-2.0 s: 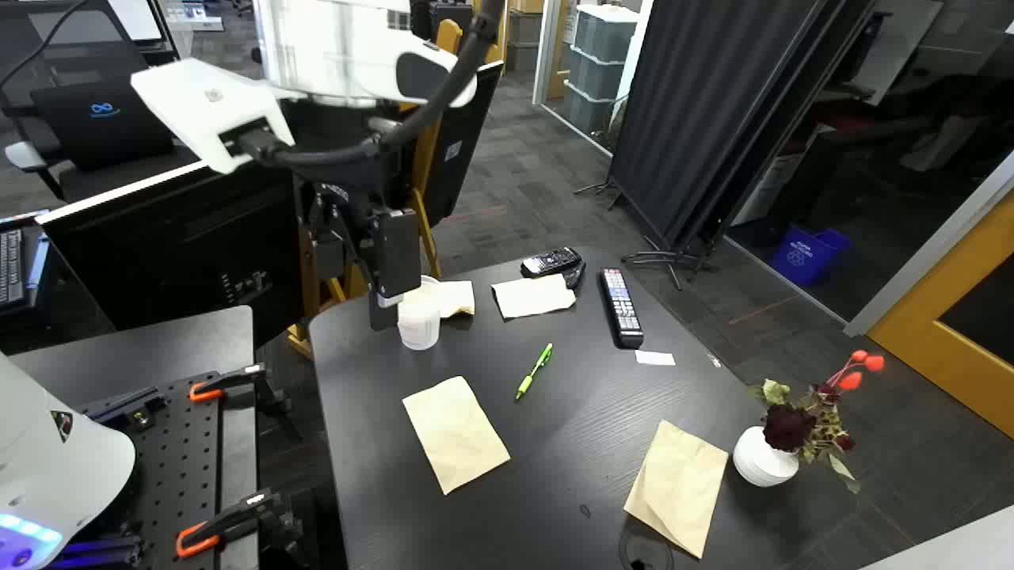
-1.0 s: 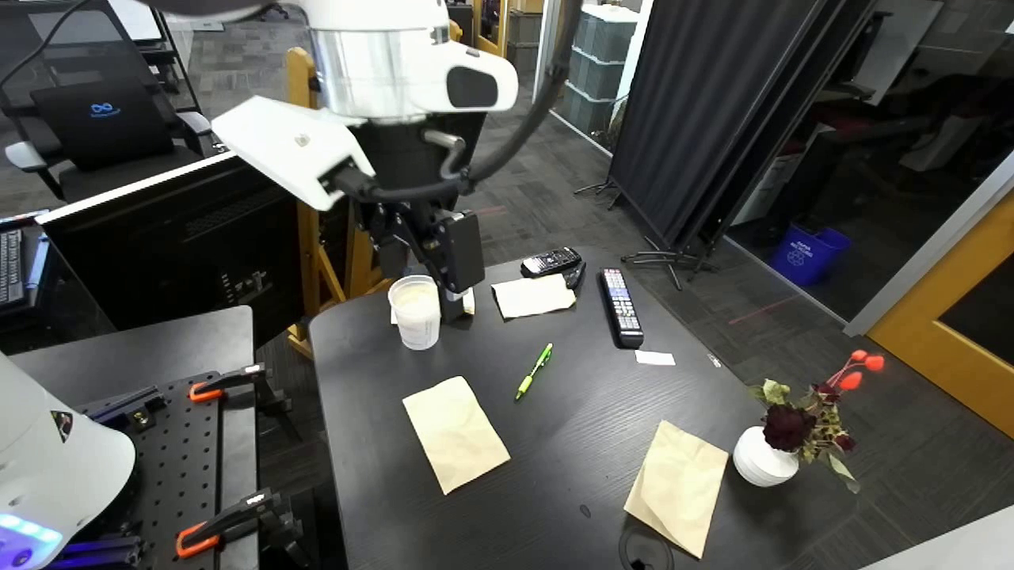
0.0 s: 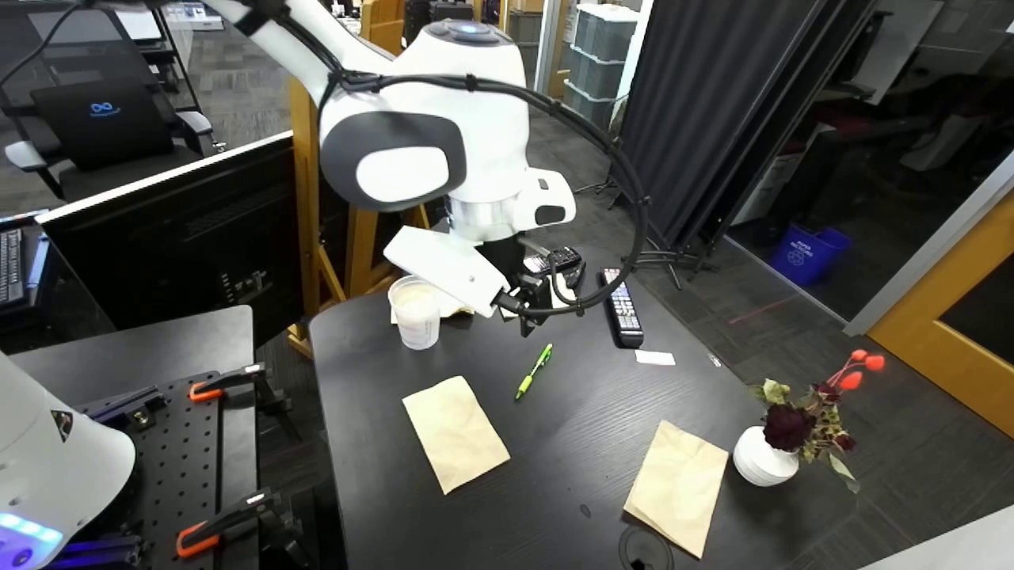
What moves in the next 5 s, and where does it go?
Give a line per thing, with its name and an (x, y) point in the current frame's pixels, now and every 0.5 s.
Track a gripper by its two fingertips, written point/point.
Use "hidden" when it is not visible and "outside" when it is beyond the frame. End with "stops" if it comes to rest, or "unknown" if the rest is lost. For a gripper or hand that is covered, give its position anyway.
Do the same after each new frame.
green pen: (534, 372) (534, 372) (534, 372) (534, 372) (534, 372) (534, 372) (534, 372) (538, 370) (555, 350) (562, 298) (536, 260)
gripper: (527, 330)/(477, 304) (532, 335)/(485, 312) (542, 358)/(496, 336) (557, 363)/(512, 342) (557, 366)/(514, 346) (564, 365)/(521, 346) (557, 368)/(530, 355) (549, 362)/(542, 359) (572, 343)/(564, 339) (578, 290)/(568, 287) (545, 255)/(535, 252)

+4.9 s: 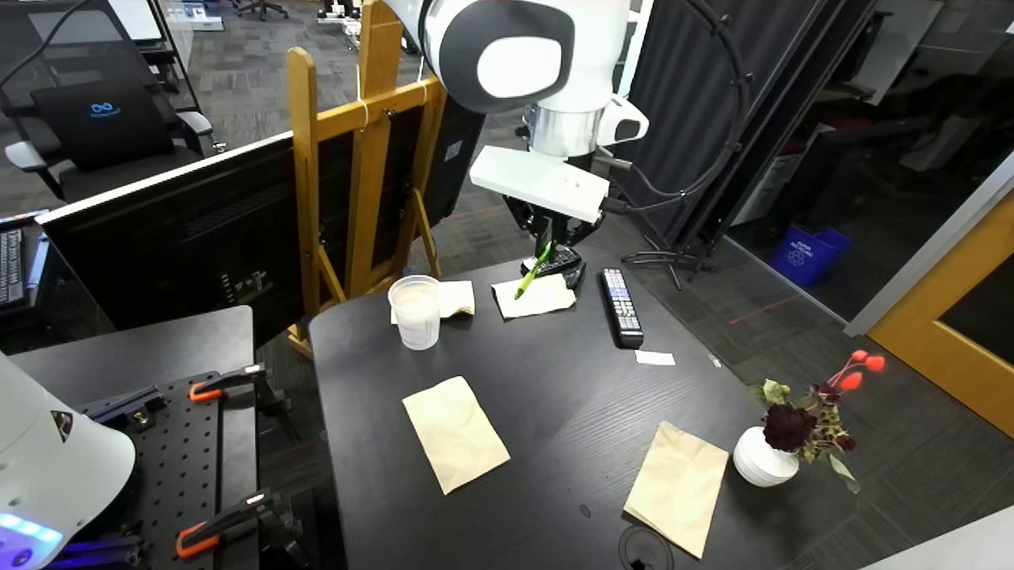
green pen: (539, 263) (528, 253) (517, 244) hidden (479, 195) (444, 186) (426, 185) (414, 196) (402, 223) (406, 244) (408, 263)
gripper: (554, 258)/(544, 255) (530, 253)/(520, 249) (525, 246)/(515, 242) (515, 222)/(506, 219) (497, 190)/(487, 189) (453, 167)/(444, 167) (433, 168)/(424, 169) (420, 179)/(411, 180) (405, 204)/(396, 206) (409, 230)/(400, 232) (410, 246)/(402, 248)

